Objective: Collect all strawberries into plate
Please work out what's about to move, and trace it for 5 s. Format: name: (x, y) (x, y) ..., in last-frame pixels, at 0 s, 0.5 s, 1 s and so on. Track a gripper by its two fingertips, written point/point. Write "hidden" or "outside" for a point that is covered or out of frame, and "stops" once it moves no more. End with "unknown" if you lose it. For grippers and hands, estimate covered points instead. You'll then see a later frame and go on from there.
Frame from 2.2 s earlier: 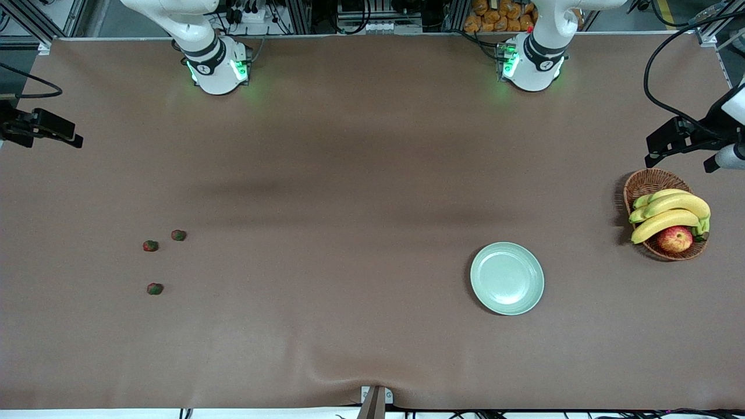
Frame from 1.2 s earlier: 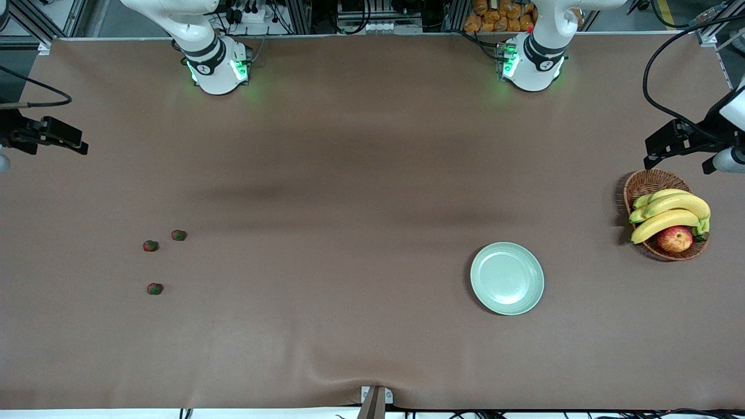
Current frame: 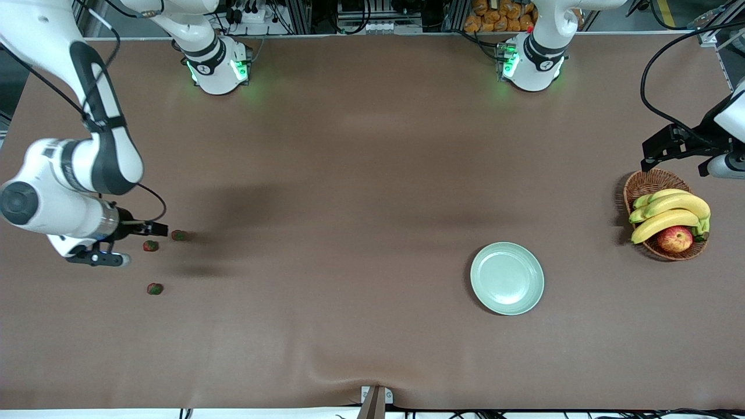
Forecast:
small red strawberry: (178, 235) (178, 235) (178, 235) (178, 235) (180, 235) (201, 239) (277, 247) (342, 244) (376, 247) (374, 254) (374, 254)
robot's left gripper: (644, 169)/(697, 172) (642, 170)/(695, 174) (641, 171)/(694, 174) (640, 172)/(692, 176) (639, 172)/(691, 175) (637, 172)/(689, 176) (628, 176)/(678, 180) (611, 182)/(658, 188) (569, 196)/(610, 203) (517, 207)/(556, 213) (461, 237)/(497, 239)
robot's right gripper: (133, 230)/(166, 233) (152, 239)/(181, 244) (160, 235)/(188, 240) (163, 234)/(189, 239) (172, 236)/(183, 238) (192, 241)/(203, 242) (273, 250)/(284, 253) (347, 252)/(358, 255) (377, 246)/(388, 250) (348, 254)/(375, 264) (235, 275)/(267, 283)

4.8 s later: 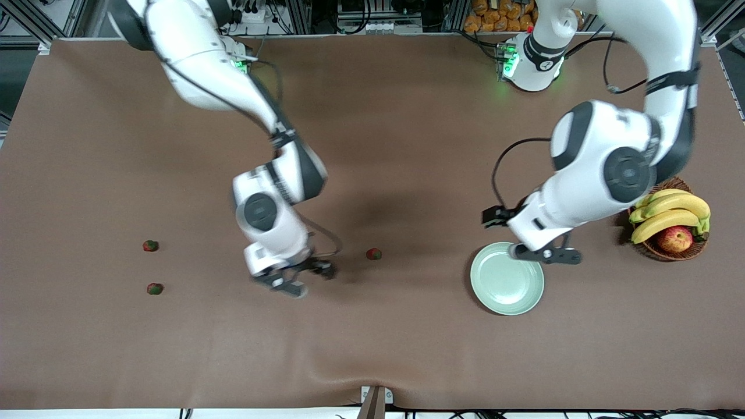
robot's left gripper: (486, 225)/(524, 229) (435, 246)/(470, 246) (386, 251)/(420, 254) (370, 251)/(400, 256) (364, 248)/(394, 254) (364, 252)/(392, 257) (363, 251)/(386, 256) (361, 253)/(383, 258) (366, 255)/(377, 258) (373, 259)/(383, 262) (428, 260)/(440, 263)
robot's right gripper: (293, 267)/(323, 277) (173, 280)/(207, 286) (134, 279)/(169, 280) (133, 277)/(168, 278) (134, 277)/(168, 278) (120, 276)/(154, 279) (118, 275)/(151, 279) (119, 276)/(152, 279) (129, 283)/(160, 287) (134, 289)/(165, 293) (139, 285)/(167, 288)

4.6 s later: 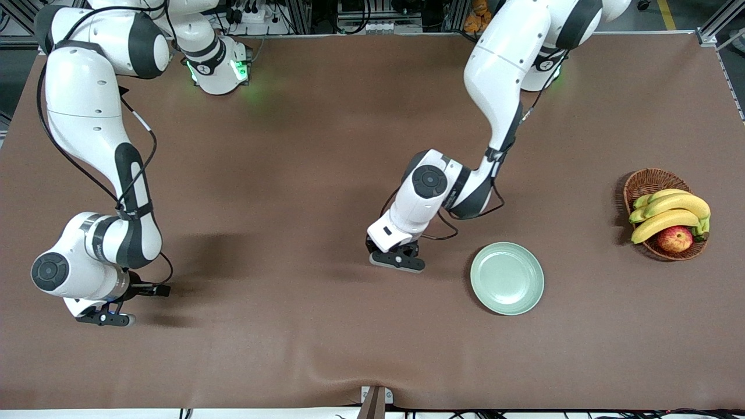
small red strawberry: (155, 289) (158, 290) (162, 290) (194, 290) (273, 284) (328, 269) (369, 253) stops
robot's left gripper: (377, 259)/(387, 261) (441, 261)/(452, 263) (504, 260)/(515, 262) (506, 269)/(517, 271) (496, 271)/(518, 276) (491, 271)/(524, 278) (466, 258)/(499, 263) (425, 240)/(459, 243) (382, 238)/(415, 241) (365, 255)/(396, 259) (355, 252)/(384, 258)
robot's right gripper: (134, 289)/(165, 292) (142, 285)/(167, 287) (152, 286)/(163, 287) (183, 291)/(194, 291) (273, 281)/(284, 283) (331, 272)/(341, 276) (370, 252)/(380, 256) (345, 265)/(370, 278) (258, 285)/(287, 298) (159, 271)/(187, 283) (128, 243)/(152, 259)

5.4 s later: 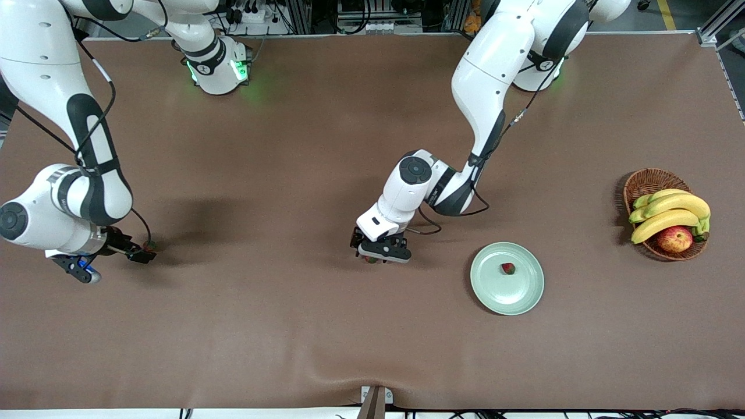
small red strawberry: (370, 257) (370, 257) (370, 257) hidden hidden hidden hidden hidden hidden hidden (490, 277)
small red strawberry: (150, 246) (150, 246) (150, 246) (150, 246) (185, 249) (238, 254) (304, 249) (350, 236) (373, 230) stops
robot's left gripper: (357, 254)/(382, 259) (359, 256)/(378, 260) (363, 258)/(374, 260) (366, 262)/(377, 265) (435, 261)/(448, 263) (499, 266)/(511, 269) (485, 278)/(496, 281) (478, 277)/(506, 284) (447, 269)/(480, 278) (411, 255)/(444, 261) (360, 226)/(391, 232)
robot's right gripper: (129, 240)/(152, 255) (135, 238)/(157, 253) (138, 239)/(158, 253) (145, 243)/(154, 249) (160, 251)/(169, 256) (216, 265)/(226, 268) (298, 249)/(308, 253) (357, 238)/(366, 243) (373, 227)/(384, 235) (327, 239)/(351, 257) (232, 247)/(262, 260)

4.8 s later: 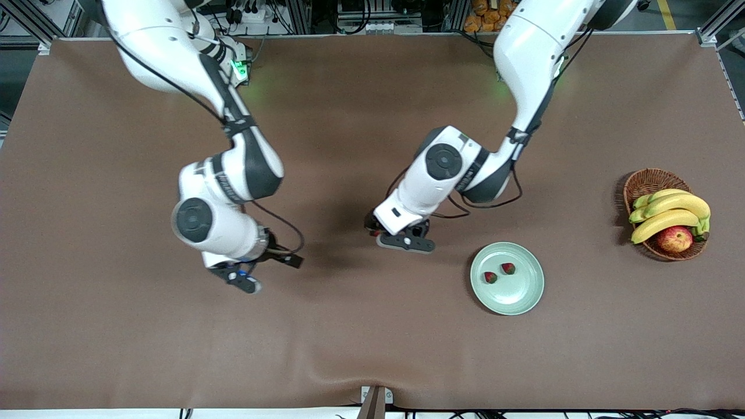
small red strawberry: (372, 230) hidden hidden hidden hidden hidden hidden hidden (504, 286) stops
robot's left gripper: (374, 234)/(406, 239) (361, 225)/(391, 232) (364, 228)/(391, 234) (367, 228)/(390, 233) (373, 231)/(383, 233) (390, 246)/(401, 248) (477, 271)/(488, 274) (507, 280)/(518, 283) (503, 286)/(515, 291) (504, 287)/(536, 298) (535, 290)/(572, 300)
robot's right gripper: (271, 246)/(299, 260) (188, 238)/(222, 249) (115, 216)/(156, 223) (47, 181)/(92, 183) (43, 154)/(90, 155) (35, 145)/(82, 147) (7, 136)/(55, 141) (9, 137)/(58, 140) (15, 138)/(64, 142) stops

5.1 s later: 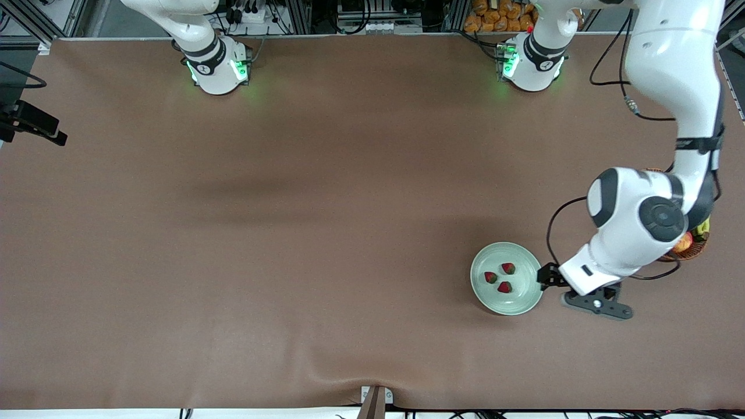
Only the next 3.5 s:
robot's left gripper: (543, 288)/(581, 298) (583, 243)/(628, 253) (614, 175)/(667, 183) (629, 148)/(681, 155) (628, 147)/(681, 154) (629, 147)/(682, 154) (650, 146)/(705, 152) (649, 145)/(704, 151)

